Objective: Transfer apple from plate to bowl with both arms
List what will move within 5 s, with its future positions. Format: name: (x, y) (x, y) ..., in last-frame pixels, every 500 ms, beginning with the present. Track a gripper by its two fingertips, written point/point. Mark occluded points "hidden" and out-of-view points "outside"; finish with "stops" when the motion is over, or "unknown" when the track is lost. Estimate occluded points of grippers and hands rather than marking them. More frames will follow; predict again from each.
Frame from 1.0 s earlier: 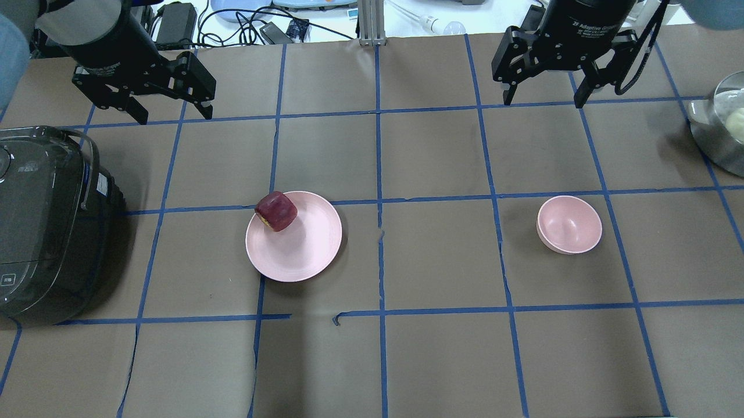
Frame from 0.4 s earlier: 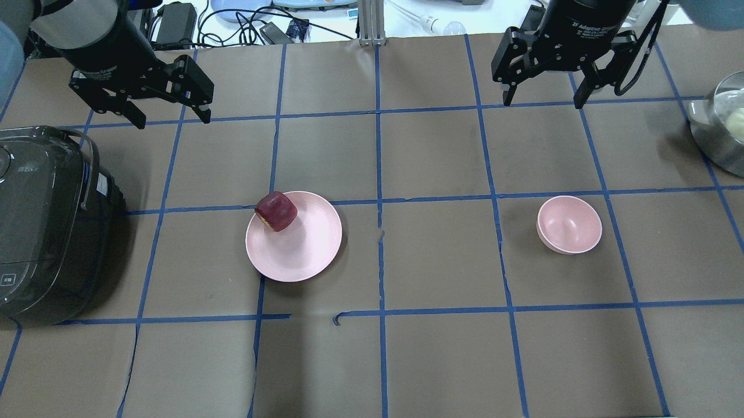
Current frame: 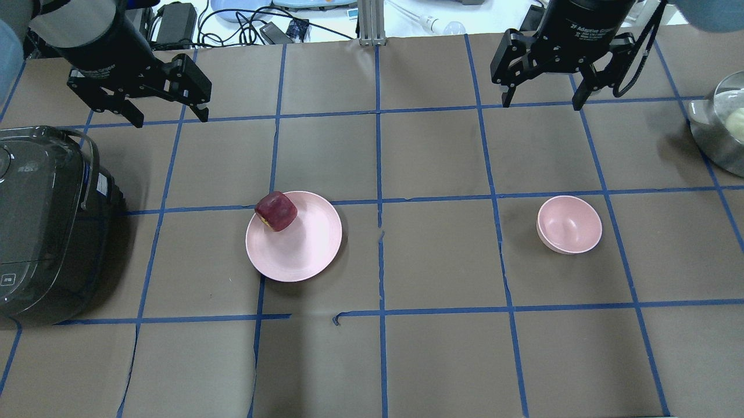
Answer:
dark red apple: (276, 211) (276, 211) (276, 211) (276, 211) (276, 211) (276, 211) (276, 211) (276, 211) (275, 210) (270, 205) (255, 189)
small pink bowl: (570, 225) (570, 225) (570, 225) (570, 225) (570, 225) (570, 225) (570, 225) (570, 225) (562, 222) (515, 211) (448, 214)
robot's left gripper: (145, 123)/(204, 117) (143, 121)/(202, 115) (140, 119)/(200, 113) (142, 120)/(202, 114) (159, 139)/(216, 128) (201, 177)/(247, 155) (235, 194)/(274, 169) (253, 205)/(287, 180) (257, 219)/(290, 194) (260, 213)/(287, 197) (241, 189)/(271, 179)
robot's right gripper: (507, 102)/(572, 106) (511, 106)/(575, 109) (517, 114)/(581, 116) (516, 116)/(580, 118) (519, 114)/(582, 116) (562, 121)/(622, 121) (591, 179)/(637, 177) (582, 218)/(620, 218) (594, 223)/(601, 223) (566, 213)/(567, 213) (475, 215)/(477, 215)

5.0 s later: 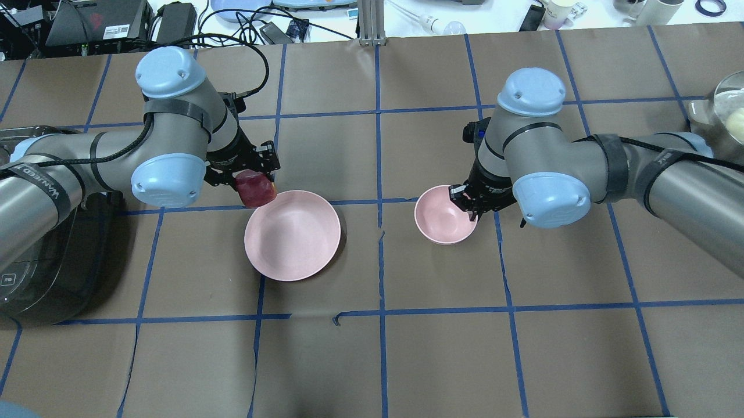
dark red apple: (255, 188) (259, 182) (277, 179) (319, 181) (370, 192) (409, 202) (426, 215) (434, 229) stops
small pink bowl: (446, 215) (436, 234) stops
robot's left gripper: (240, 188)/(271, 179) (245, 177)/(277, 175) (262, 174)/(294, 171) (302, 171)/(334, 163) (362, 193)/(394, 183) (397, 198)/(429, 187) (414, 218)/(445, 207) (413, 224)/(446, 212) (396, 208)/(438, 195) (305, 159)/(350, 151) (207, 139)/(260, 132)
robot's right gripper: (475, 216)/(476, 216) (462, 235)/(464, 235) (453, 191)/(482, 192) (475, 124)/(536, 124) (483, 95)/(550, 94) (485, 95)/(552, 94) stops

